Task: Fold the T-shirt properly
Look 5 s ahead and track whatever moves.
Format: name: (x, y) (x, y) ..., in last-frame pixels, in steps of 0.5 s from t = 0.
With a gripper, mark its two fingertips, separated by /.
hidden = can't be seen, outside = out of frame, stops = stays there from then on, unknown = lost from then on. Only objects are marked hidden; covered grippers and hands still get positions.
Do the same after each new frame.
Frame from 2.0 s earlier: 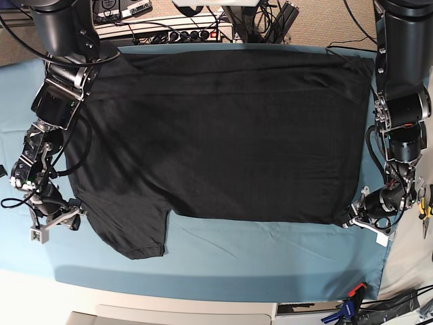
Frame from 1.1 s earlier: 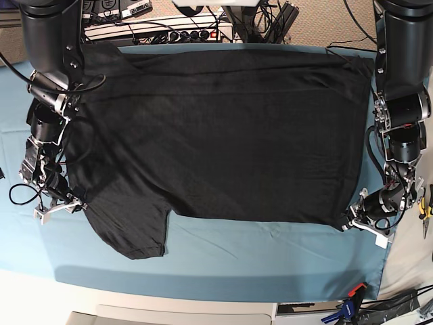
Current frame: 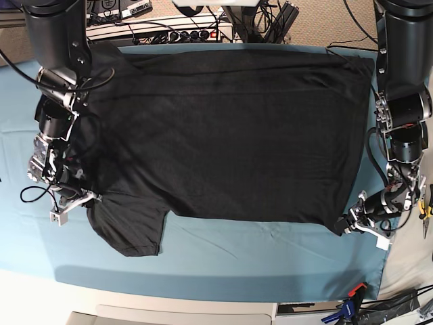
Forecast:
black T-shirt: (214, 139) (212, 138) (211, 128) (209, 119) (206, 111) (205, 108) (206, 106) (206, 105) stops
robot's left gripper: (344, 229)/(343, 230) (346, 235)/(346, 235) (369, 216)/(369, 216) (399, 197)/(398, 197) (395, 170)/(395, 170) (388, 152)/(388, 152) (388, 154)/(388, 154) (388, 140)/(387, 140) (383, 134)/(383, 134) (380, 124)/(379, 124) (388, 117)/(388, 116)
robot's right gripper: (97, 199)/(97, 198) (86, 199)/(85, 198) (86, 174)/(85, 174) (70, 170)/(69, 170) (74, 155)/(73, 155) (80, 137)/(79, 137) (63, 136)/(62, 136) (64, 133)/(63, 133) (67, 134)/(66, 134) (70, 131)/(69, 131) (74, 116)/(73, 116)

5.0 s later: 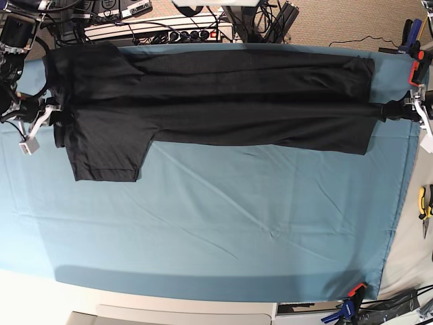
robot's left gripper: (388, 117)/(388, 116) (388, 113)/(388, 113) (388, 111)/(387, 111) (380, 104)/(380, 103) (380, 99)/(379, 98) (384, 101)/(375, 96) (384, 103)/(375, 97) (383, 103)/(374, 98) (377, 108)/(368, 103) stops
robot's right gripper: (74, 116)/(73, 116) (75, 109)/(74, 109) (71, 112)/(70, 112) (71, 112)/(70, 112) (70, 111)/(70, 111) (70, 111)/(70, 111) (72, 111)/(64, 113) (10, 167)/(3, 164) (64, 176)/(59, 171) (80, 171)/(73, 165) (90, 170)/(83, 165)

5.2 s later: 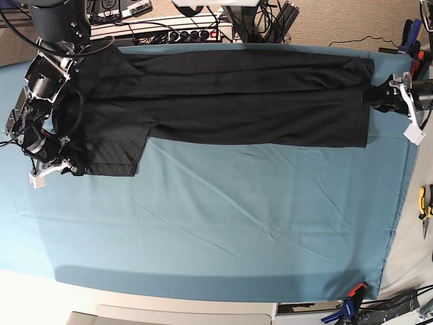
black T-shirt: (203, 100) (203, 100) (201, 101) (203, 100) (208, 97) (210, 97) stops
robot's left gripper: (377, 109)/(368, 103) (377, 109)/(368, 103) (377, 109)/(368, 103) (377, 109)/(368, 103) (377, 109)/(368, 103) (377, 109)/(368, 103) (377, 109)/(368, 103) (377, 109)/(368, 103) (378, 116)/(369, 111) (394, 122)/(380, 120) (384, 109)/(371, 109)
robot's right gripper: (90, 167)/(87, 165) (80, 168)/(79, 168) (81, 181)/(80, 180) (90, 177)/(90, 177) (127, 134)/(126, 134) (142, 81)/(142, 82) (140, 71)/(139, 72) (133, 68)/(133, 69) (134, 63)/(125, 71) (124, 114)/(111, 119) (126, 116)/(113, 122)

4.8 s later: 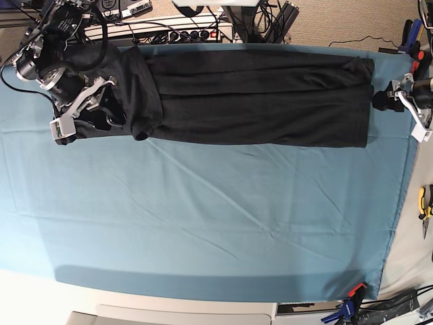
black T-shirt: (211, 95) (211, 95) (211, 95) (211, 95) (209, 95) (196, 95) (179, 95) (163, 94) (161, 94) stops
robot's left gripper: (391, 108)/(378, 107) (376, 108)/(364, 108) (371, 100)/(360, 101) (362, 97)/(356, 97) (351, 93)/(350, 92) (330, 102)/(329, 101) (261, 89)/(259, 87) (212, 88)/(210, 86) (199, 94)/(198, 92) (192, 87)/(191, 84) (189, 88)/(188, 85)
robot's right gripper: (126, 115)/(113, 121) (126, 116)/(113, 122) (126, 116)/(113, 122) (126, 116)/(113, 122) (121, 117)/(107, 122) (83, 117)/(68, 118) (52, 114)/(37, 112) stops

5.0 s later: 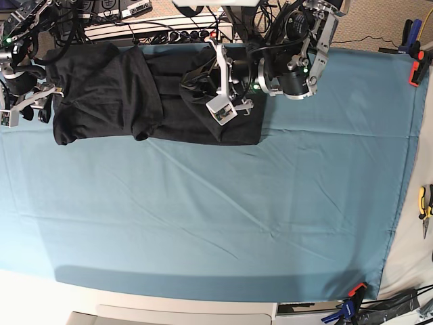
robot's left gripper: (189, 88)/(188, 85) (183, 91)/(181, 89) (183, 97)/(176, 88) (174, 88)/(171, 84) (230, 117)/(230, 117) (234, 99)/(233, 98) (228, 95)/(227, 94) (191, 94)/(190, 94) (183, 117)/(182, 117) (168, 131)/(167, 131) (181, 133)/(181, 132)

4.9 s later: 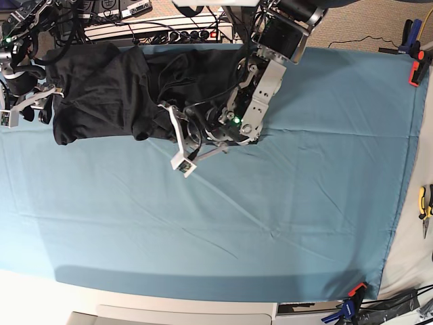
robot's left gripper: (174, 138)/(173, 138) (172, 131)/(171, 131) (195, 130)/(194, 129) (183, 104)/(183, 104) (170, 99)/(170, 99) (206, 103)/(205, 102) (175, 83)/(175, 83) (162, 89)/(162, 88) (190, 107)/(189, 107) (169, 113)/(169, 112) (163, 123)/(162, 123)

